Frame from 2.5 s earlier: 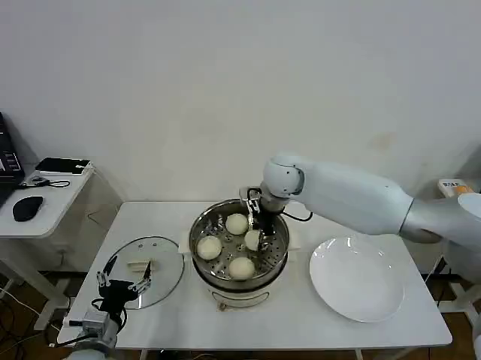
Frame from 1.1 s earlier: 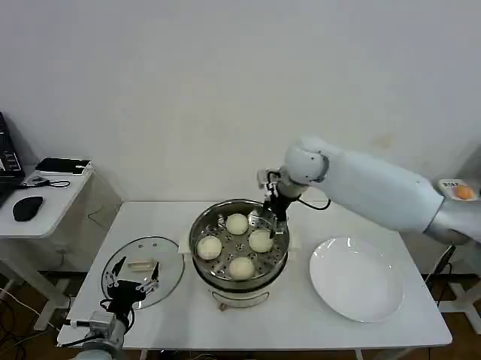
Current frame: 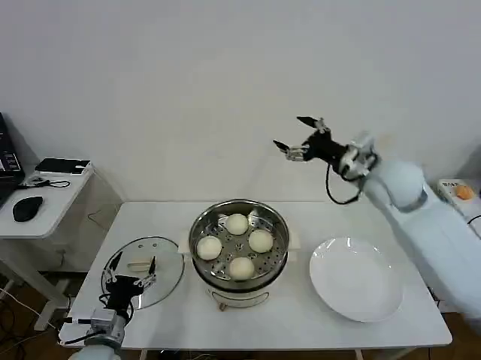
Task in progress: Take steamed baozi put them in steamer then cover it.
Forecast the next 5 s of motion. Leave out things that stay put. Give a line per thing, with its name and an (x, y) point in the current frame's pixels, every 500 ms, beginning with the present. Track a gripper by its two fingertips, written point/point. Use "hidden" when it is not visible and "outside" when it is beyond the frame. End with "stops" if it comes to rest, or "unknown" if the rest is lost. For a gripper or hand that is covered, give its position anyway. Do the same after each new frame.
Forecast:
robot's left gripper: (126, 250)/(155, 254) (123, 248)/(152, 255) (128, 248)/(152, 260) (138, 250)/(152, 266) (135, 254)/(142, 270) (135, 253)/(141, 270) (135, 249)/(141, 266) (141, 245)/(147, 262) (139, 240)/(145, 257) (142, 250)/(142, 250) (142, 251)/(142, 251)
robot's right gripper: (273, 135)/(294, 114) (313, 186)/(338, 176) (331, 233)/(356, 228) (339, 246)/(364, 244) (341, 250)/(367, 248) (340, 256)/(366, 254) (342, 257)/(367, 255) (345, 256)/(370, 255) (343, 259)/(369, 257) (344, 262)/(369, 260) (344, 265)/(369, 264)

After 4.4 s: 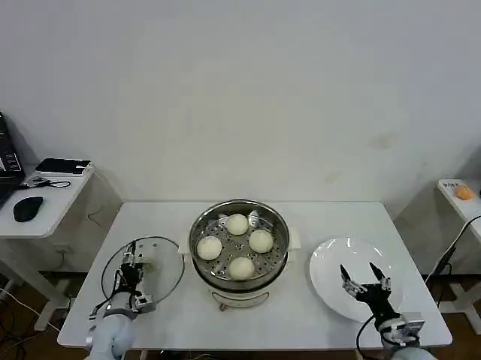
glass lid with cream handle: (143, 272) (142, 271) (134, 265) (118, 244) (132, 224) (171, 218) (210, 223) (235, 228) (235, 232) (238, 236) (239, 238)
robot's left gripper: (142, 249)/(142, 249) (142, 251)/(142, 251) (137, 250)/(137, 250) (122, 226)/(122, 226) (118, 194)/(118, 194) (178, 195)/(178, 195) (223, 201)/(223, 201) (238, 206)/(238, 206) (238, 210)/(238, 210) (243, 213)/(243, 213) (243, 216)/(243, 216)
robot's right gripper: (344, 262)/(369, 260) (344, 265)/(369, 263) (344, 262)/(369, 262) (345, 258)/(370, 258) (346, 258)/(371, 258) (351, 259)/(377, 258) (353, 256)/(379, 256) (351, 252)/(377, 251) (350, 250)/(376, 250) stops

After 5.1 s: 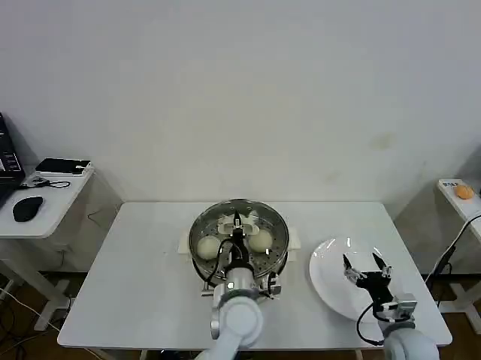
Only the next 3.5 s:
robot's left gripper: (243, 216)/(243, 216) (243, 206)/(245, 225) (243, 208)/(247, 227) (240, 209)/(246, 229) (223, 207)/(233, 228) (179, 207)/(202, 225) (143, 244)/(170, 254) (131, 267)/(159, 273)
robot's right gripper: (347, 251)/(372, 250) (346, 253)/(372, 252) (346, 254)/(372, 252) (347, 255)/(373, 253) (346, 255)/(371, 253) (339, 252)/(364, 250) (330, 248)/(355, 246) (330, 254)/(354, 251)

